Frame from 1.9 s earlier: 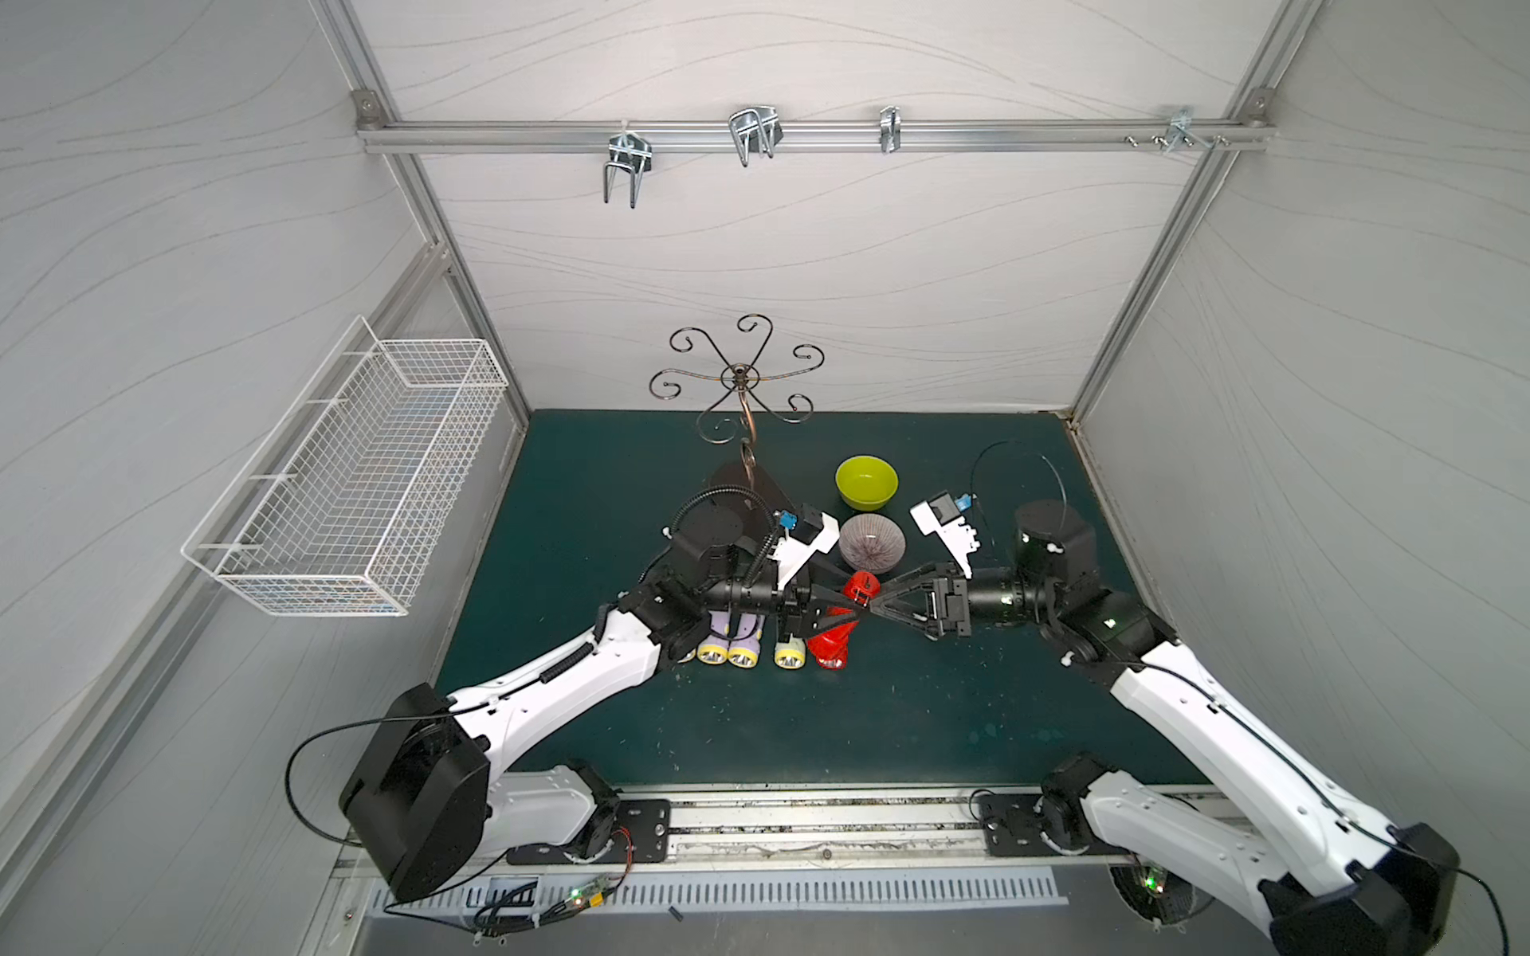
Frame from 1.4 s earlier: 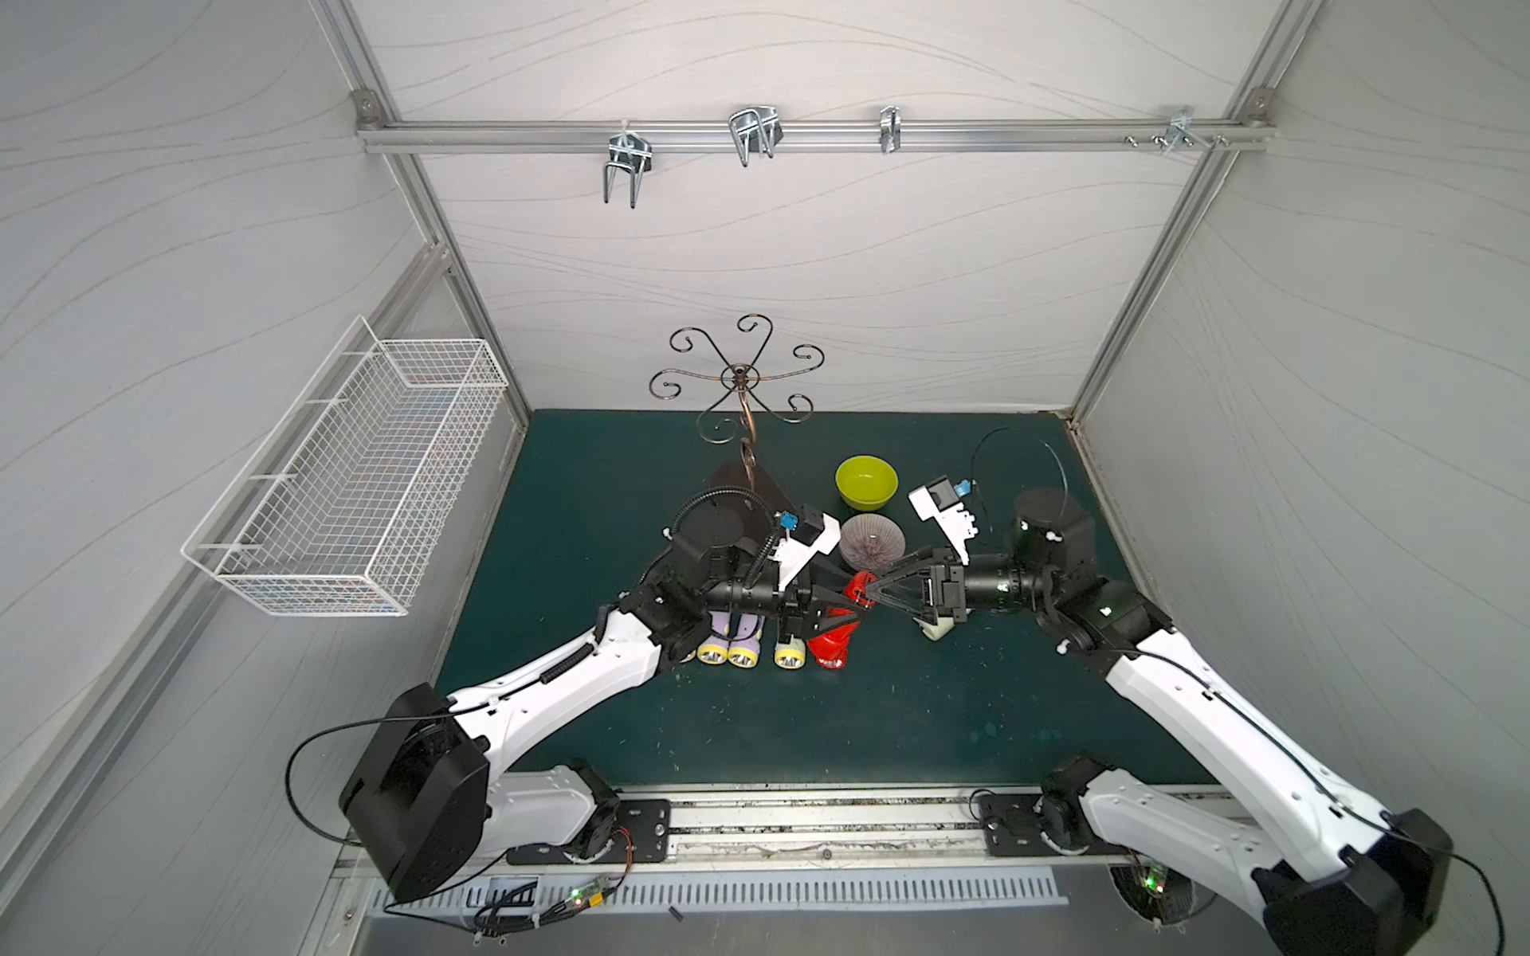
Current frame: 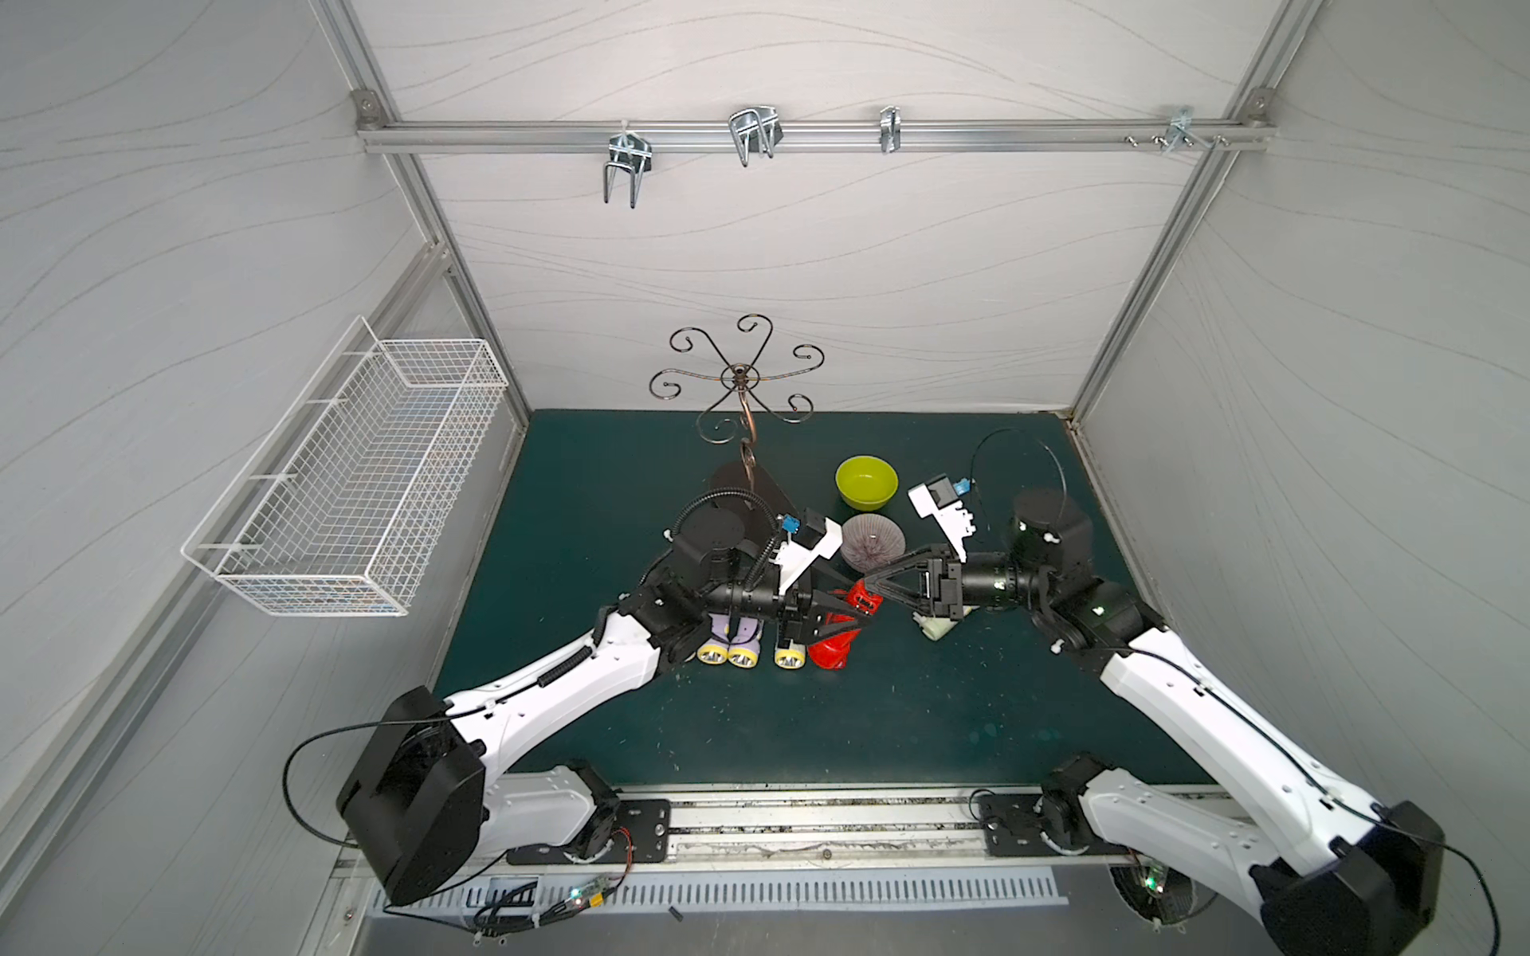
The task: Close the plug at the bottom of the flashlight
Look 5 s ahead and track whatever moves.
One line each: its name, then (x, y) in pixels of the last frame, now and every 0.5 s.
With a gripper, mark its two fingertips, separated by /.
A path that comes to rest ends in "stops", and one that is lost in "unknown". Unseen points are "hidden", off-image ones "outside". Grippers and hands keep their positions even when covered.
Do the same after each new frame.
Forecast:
red flashlight: (844, 626) (843, 626) (842, 626) (841, 626) (841, 623) (841, 599) (846, 581) (849, 612) stops
left gripper: (861, 624)/(861, 609) (860, 624)/(861, 609) (859, 624)/(861, 609) (858, 624)/(861, 609) (859, 620)/(860, 606) (857, 596)/(859, 581) (863, 574)/(865, 559) (865, 612)/(868, 597) stops
right gripper: (861, 586)/(861, 578) (862, 586)/(862, 578) (864, 586)/(864, 578) (865, 586)/(865, 578) (872, 583)/(872, 576) (882, 597)/(882, 589) (887, 609)/(887, 602) (877, 535)/(877, 528) (858, 569)/(858, 562) stops

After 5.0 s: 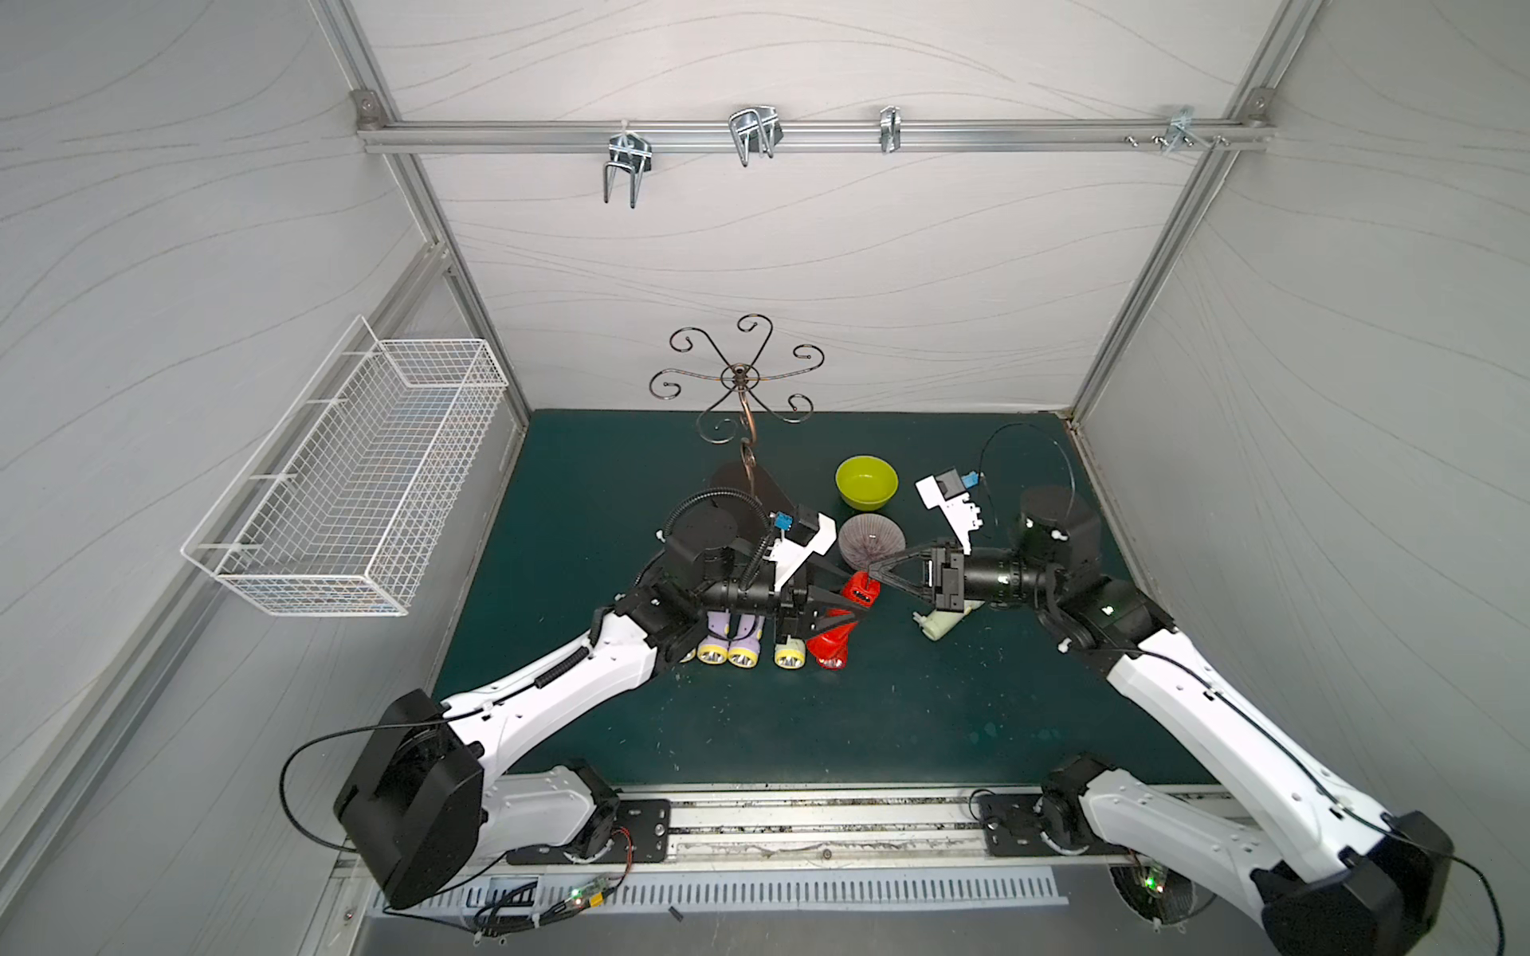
red flashlight: (844, 619) (844, 595) (838, 568) (834, 558) (832, 556) (834, 555) (846, 566) (881, 607) (887, 638) stops
left gripper: (858, 619)/(861, 605) (860, 592)/(862, 577) (856, 558)/(857, 545) (852, 544)/(852, 531) (849, 542)/(849, 528) (851, 540)/(851, 526) (849, 546)/(849, 520) (816, 549)/(818, 524) (800, 548)/(805, 526) stops
right gripper: (868, 574)/(868, 566) (887, 572)/(887, 565) (871, 607)/(874, 594) (840, 611)/(846, 594) (821, 589)/(829, 573) (818, 586)/(825, 569) (829, 599)/(834, 582) (868, 633)/(873, 616) (875, 660)/(876, 639) (878, 654)/(878, 633) (881, 641)/(882, 620)

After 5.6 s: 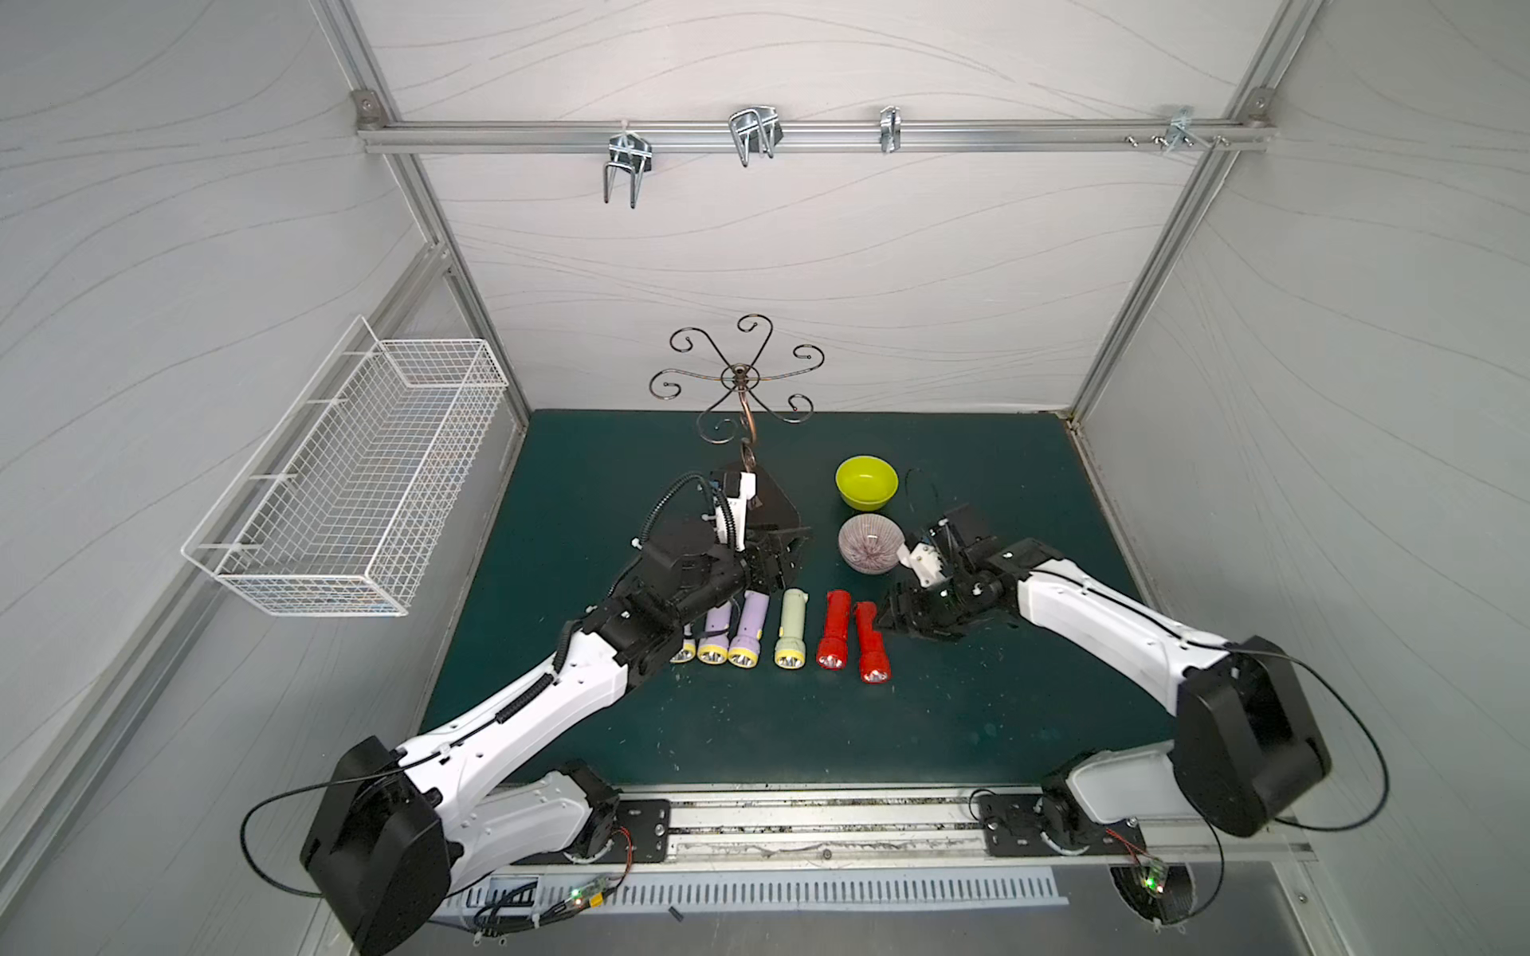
pale green flashlight: hidden (949, 609) (949, 609) (956, 609) (968, 623) (978, 633) (987, 642) (994, 650) (972, 647) (950, 644) (946, 644)
left gripper: (803, 554)/(808, 531) (841, 597)/(853, 569) (880, 638)/(894, 609) (944, 672)/(963, 648) (950, 682)/(969, 660) (963, 689)/(982, 668) (977, 696)/(996, 675) (980, 703)/(999, 681) (956, 653)/(975, 642) (945, 633)/(964, 628) (943, 648)/(965, 636)
right gripper: (884, 626)/(887, 605) (961, 609)/(963, 600) (966, 605)/(968, 595) (963, 576)/(966, 564) (971, 586)/(974, 574) (983, 594)/(986, 582) (996, 602)/(999, 590) (1004, 612)/(1006, 600) (990, 629)/(993, 619) (971, 643)/(973, 633) (980, 641)/(981, 632)

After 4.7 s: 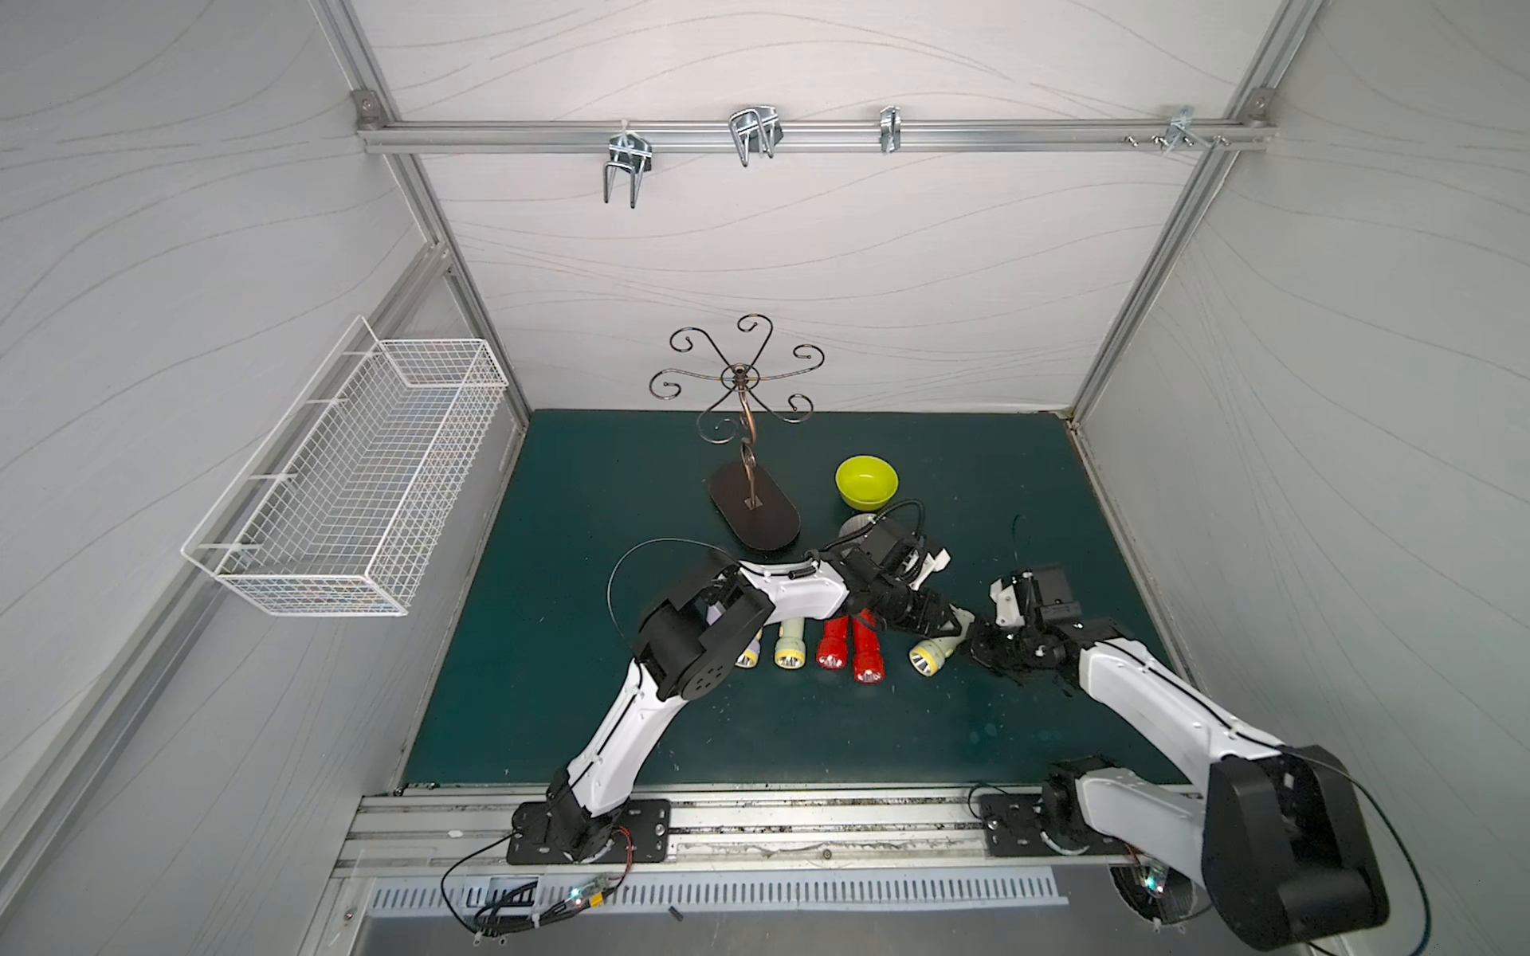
pale green flashlight: (942, 643) (949, 645) (947, 643) (938, 641) (927, 638) (916, 636) (899, 604) (878, 603) (859, 614) (850, 610) (843, 605)
left gripper: (944, 633)/(963, 629) (942, 657)/(966, 641) (946, 657)/(978, 633) (943, 658)/(962, 633) (938, 659)/(940, 636) (932, 660)/(918, 638) (910, 621)/(901, 603) (895, 615)/(895, 599) (876, 628)/(875, 613) (867, 622)/(865, 608) (862, 616)/(859, 602)
right gripper: (961, 648)/(963, 638) (992, 636)/(992, 629) (986, 636)/(986, 629) (986, 634)/(986, 627) (986, 631)/(986, 624) (987, 629)/(987, 621) (982, 587)/(982, 580) (943, 560)/(943, 553) (916, 537)/(918, 528) (896, 556)/(906, 528) (880, 566)/(891, 538)

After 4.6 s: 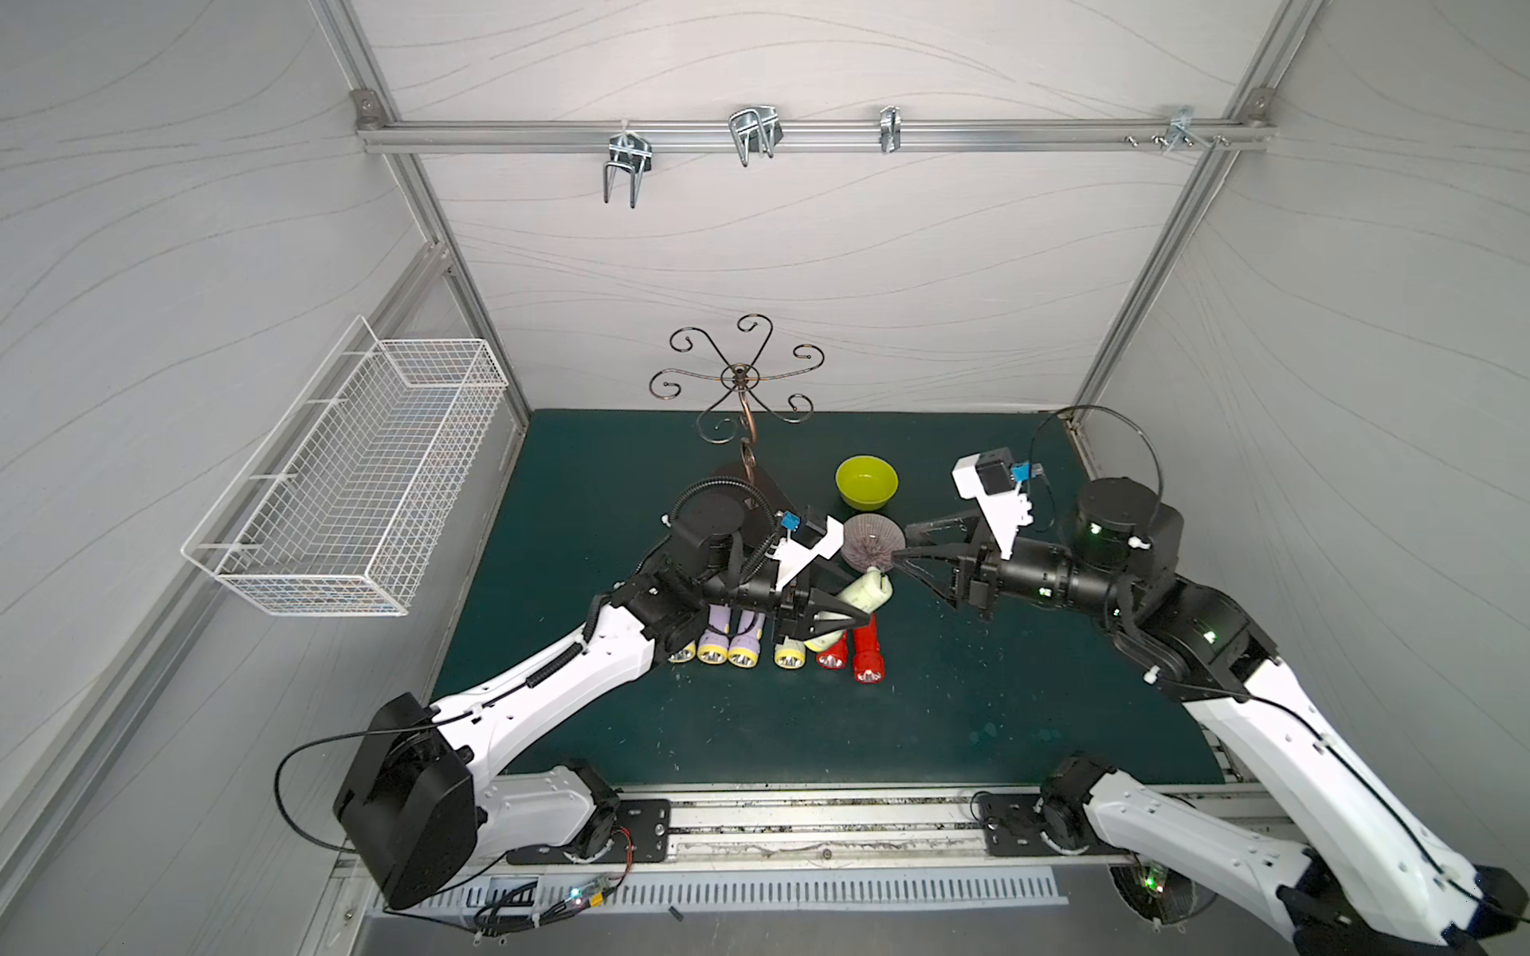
pale green flashlight: (849, 609) (842, 604) (836, 599) (831, 597) (831, 594) (839, 583) (847, 558) (856, 533) (851, 528) (849, 526) (861, 528)
left gripper: (865, 621)/(863, 607) (861, 615)/(858, 601) (857, 608)/(852, 594) (853, 604)/(849, 590) (854, 601)/(850, 587) (859, 591)/(857, 577) (866, 561)/(864, 545) (873, 531)/(870, 514) stops
right gripper: (892, 559)/(904, 528) (878, 568)/(888, 540) (863, 577)/(873, 552) (858, 576)/(866, 555) (858, 564)/(863, 554) (866, 554)/(869, 546) (856, 564)/(862, 553) (846, 574)/(856, 559) (842, 565)/(850, 549) stops

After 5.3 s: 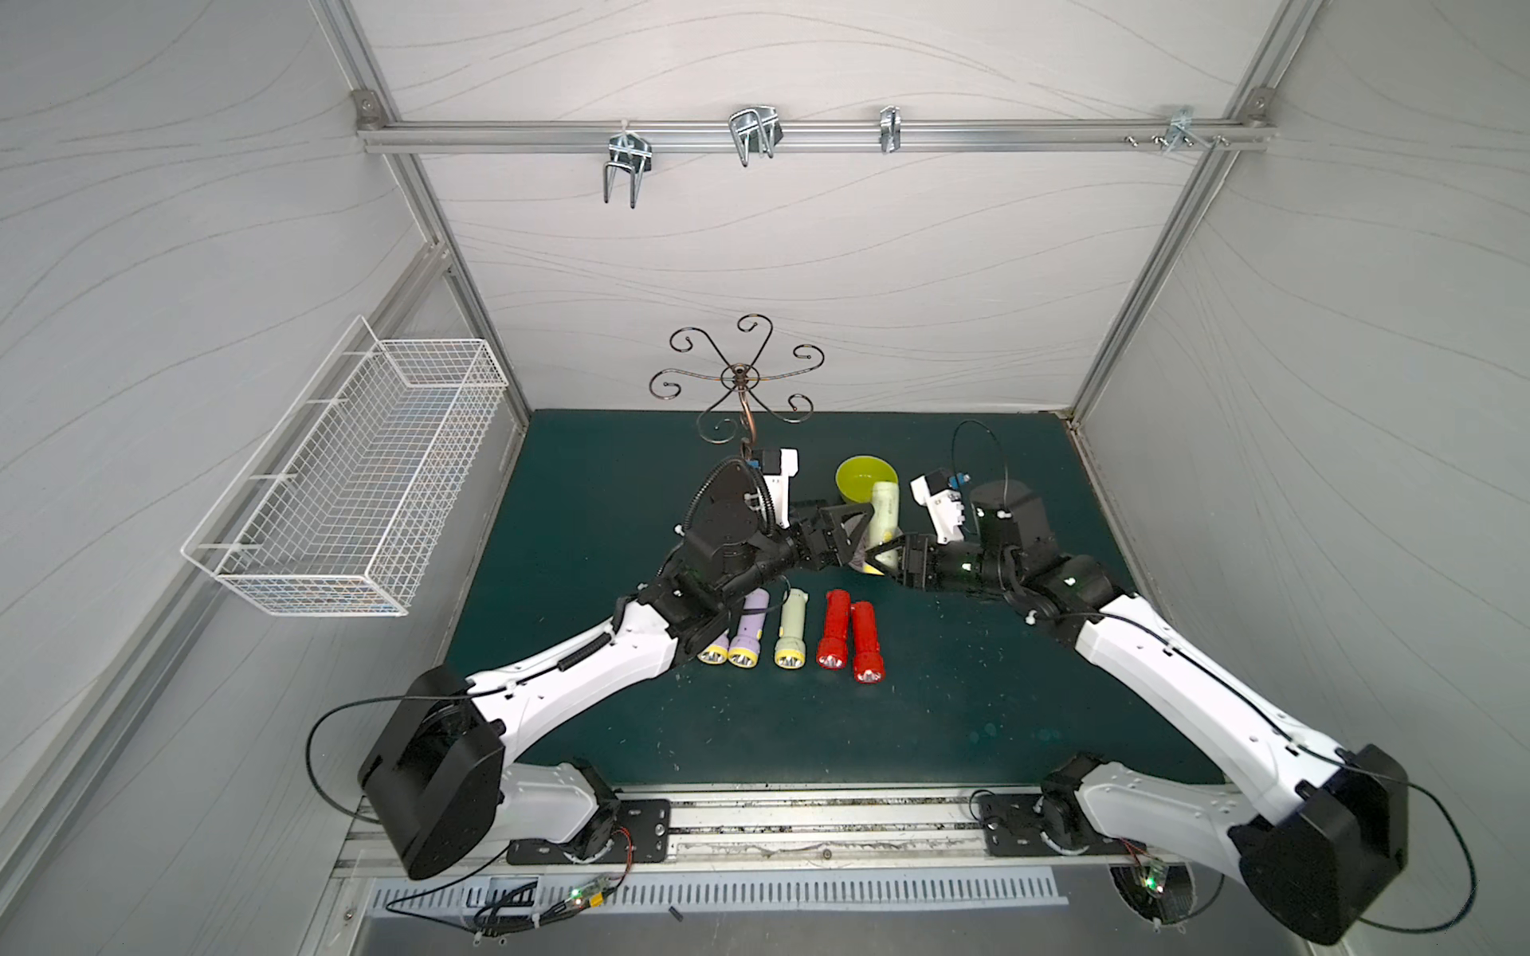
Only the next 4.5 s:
pale green flashlight: (880, 531) (908, 597) (913, 641) stops
left gripper: (861, 538)/(870, 504) (817, 562)/(823, 531) (788, 584)/(795, 553) (775, 590)/(782, 559) (770, 581)/(777, 546) (763, 585)/(767, 550) (716, 580)/(715, 551) (669, 575)/(663, 552) (660, 580)/(654, 557) (660, 586)/(655, 562)
right gripper: (863, 559)/(870, 545) (895, 625)/(900, 609) (904, 663)/(906, 644) (899, 667)/(902, 648) (892, 649)/(892, 619) (902, 636)/(902, 603) (932, 599)/(931, 569) (962, 562)/(960, 535) (961, 571)/(957, 544) (954, 588)/(949, 559)

